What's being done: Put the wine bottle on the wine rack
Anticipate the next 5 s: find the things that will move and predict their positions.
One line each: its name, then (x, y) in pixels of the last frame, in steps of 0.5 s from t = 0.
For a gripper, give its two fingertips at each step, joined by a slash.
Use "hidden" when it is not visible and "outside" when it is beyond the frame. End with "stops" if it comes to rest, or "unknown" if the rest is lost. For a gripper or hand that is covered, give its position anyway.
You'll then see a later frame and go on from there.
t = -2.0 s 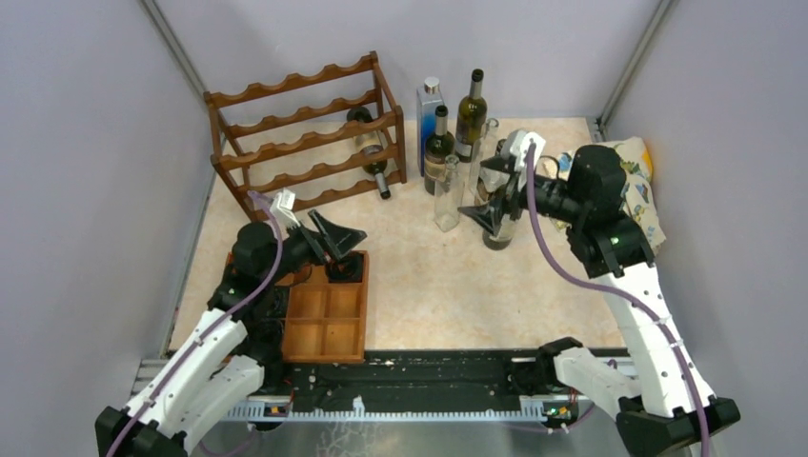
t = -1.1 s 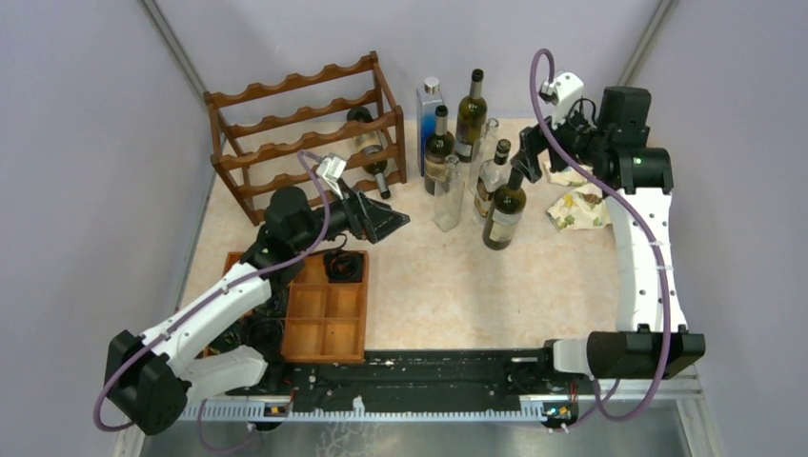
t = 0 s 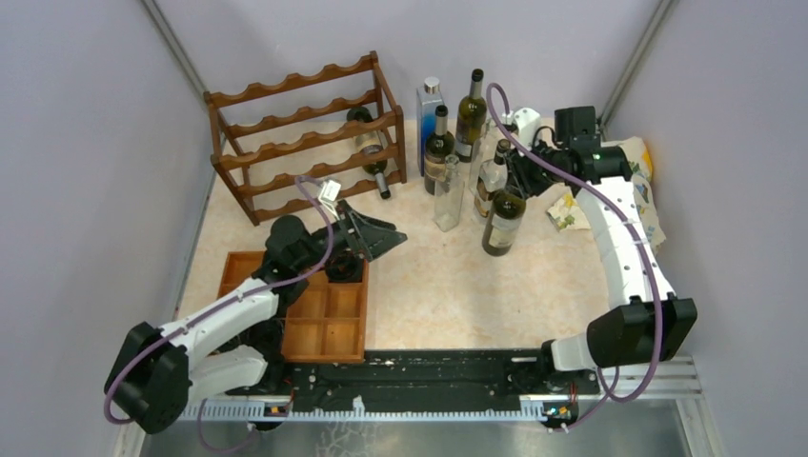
green wine bottle with white label: (505, 220) (466, 262) (455, 263) (445, 270) (440, 271) (438, 270) (436, 268) (433, 261) (411, 249) (388, 231) (377, 224)
robot's left gripper: (395, 226)/(406, 235) (434, 239)/(445, 268) (454, 254)/(464, 284) (446, 264)/(453, 291) (444, 260)/(440, 291) (445, 259)/(436, 289) (439, 250)/(433, 288) (401, 233)/(414, 274) (338, 183)/(371, 207) (307, 175)/(348, 192) (302, 159)/(348, 175)
robot's right gripper: (506, 189)/(514, 183) (491, 223)/(497, 219) (480, 225)/(486, 223) (480, 242)/(495, 226) (481, 291)/(486, 262) (484, 294)/(486, 286) (480, 293)/(483, 285) (473, 290)/(476, 282) (454, 277)/(458, 267) (418, 262)/(423, 254) (400, 260)/(407, 254)

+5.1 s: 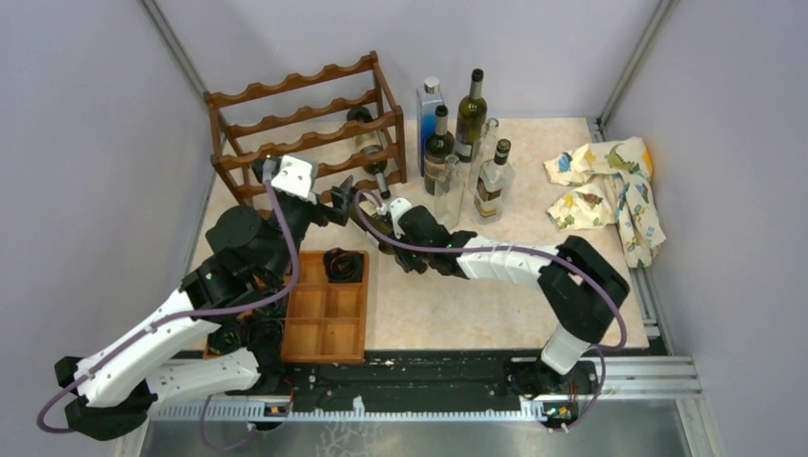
green wine bottle with white label: (376, 223) (363, 207) (358, 200) (352, 191) (346, 180) (341, 170) (336, 158) stops
robot's left gripper: (305, 159)/(350, 175) (293, 153)/(340, 166) (299, 155)/(346, 165) (300, 157)/(346, 164) (290, 161)/(336, 167) (289, 162)/(335, 168) (291, 162)/(337, 167) (290, 162)/(337, 168) (281, 154)/(329, 160) stops
robot's right gripper: (397, 258)/(404, 252) (377, 244)/(385, 240) (373, 240)/(381, 236) (362, 229)/(370, 226) (354, 223)/(362, 220) (347, 208)/(356, 206) (344, 200)/(352, 198) stops

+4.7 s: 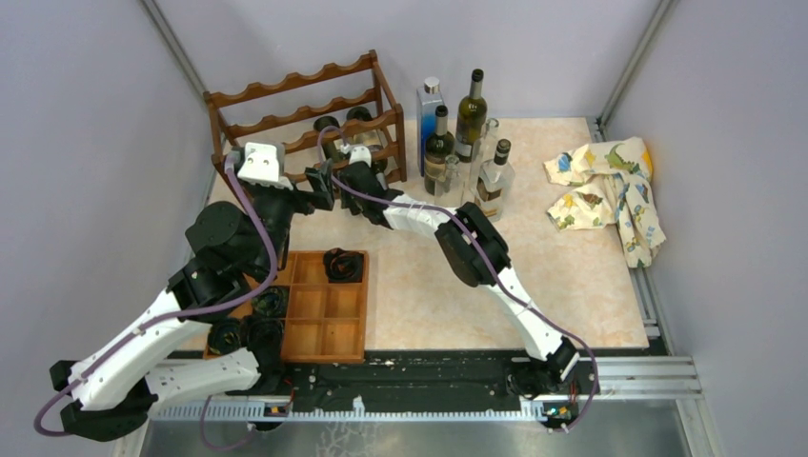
robot's left gripper: (280, 152)/(329, 159) (282, 151)/(331, 158) (282, 150)/(331, 157) (283, 151)/(331, 157) (282, 153)/(330, 159) (282, 153)/(330, 159) (278, 155)/(326, 161) (274, 166)/(318, 172) (276, 183)/(312, 194) (341, 198)/(368, 206) (399, 198)/(429, 205)
robot's right gripper: (341, 195)/(349, 193) (336, 186)/(348, 184) (337, 183)/(349, 181) (343, 199)/(354, 196) (347, 205)/(355, 203) (344, 196)/(352, 194) (339, 200)/(358, 196) (335, 219)/(354, 202) (381, 260)/(381, 224) (447, 217)/(462, 178) (493, 239)/(521, 218)

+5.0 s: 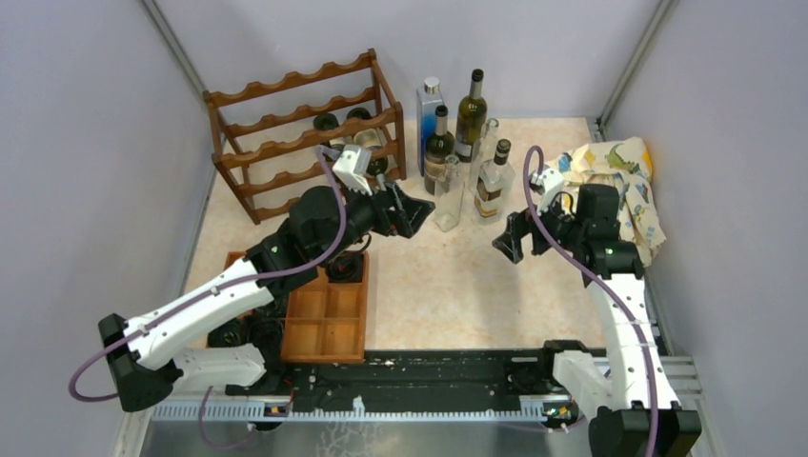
clear empty glass bottle: (447, 197) (447, 197) (447, 198) (449, 201) (448, 204) hidden hidden hidden hidden (323, 198) (322, 197)
robot's left gripper: (401, 196)/(432, 203) (427, 158)/(461, 169) (433, 160)/(462, 170) (444, 165)/(461, 171) (449, 168)/(458, 173) (425, 207)/(433, 214) (390, 190)/(398, 200) (369, 193)/(374, 204) (360, 205)/(362, 217) (353, 199)/(353, 211) (355, 199)/(355, 209)
robot's right gripper: (494, 240)/(523, 221) (505, 254)/(536, 240) (509, 248)/(541, 232) (509, 248)/(542, 232) (509, 248)/(541, 232) (497, 254)/(523, 233) stops

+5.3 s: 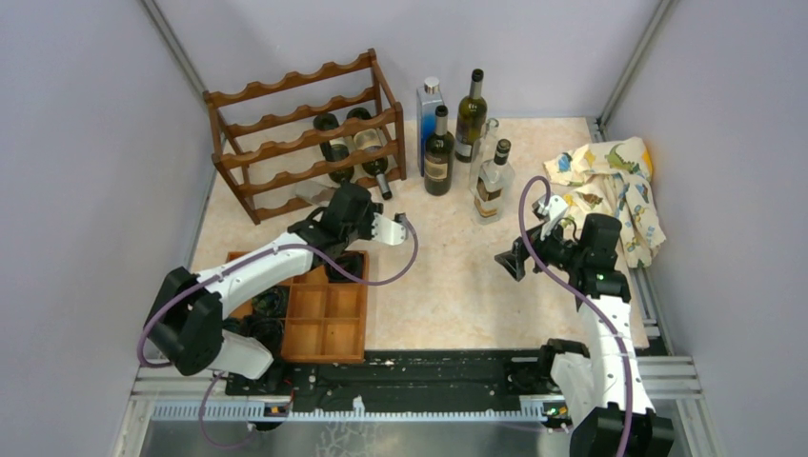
clear empty glass bottle: (319, 196) (310, 192) (308, 191) (308, 191) (309, 189) (309, 183) (305, 176) stops
robot's left gripper: (354, 201)/(354, 212) (346, 199)/(347, 209) (344, 197)/(345, 206) (341, 201)/(344, 214) (332, 207)/(336, 222) (322, 207)/(332, 231) (318, 212)/(336, 239) (313, 205)/(342, 224) (309, 219)/(340, 215) (298, 235)/(317, 219) (307, 238)/(314, 220)

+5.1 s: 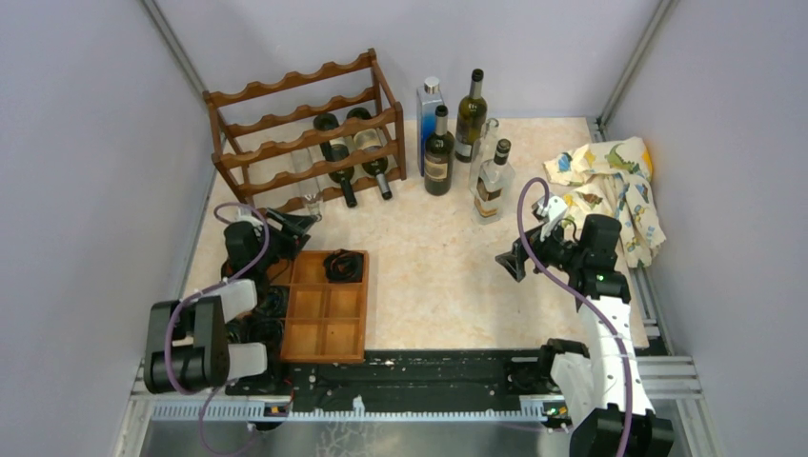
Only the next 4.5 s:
robot's left gripper: (308, 234)/(314, 217) (311, 224)/(316, 210) (310, 220)/(314, 208) (312, 217)/(316, 207) (313, 214)/(317, 206) (319, 217)/(322, 209) (320, 215)/(323, 209) (318, 208)/(321, 203) stops

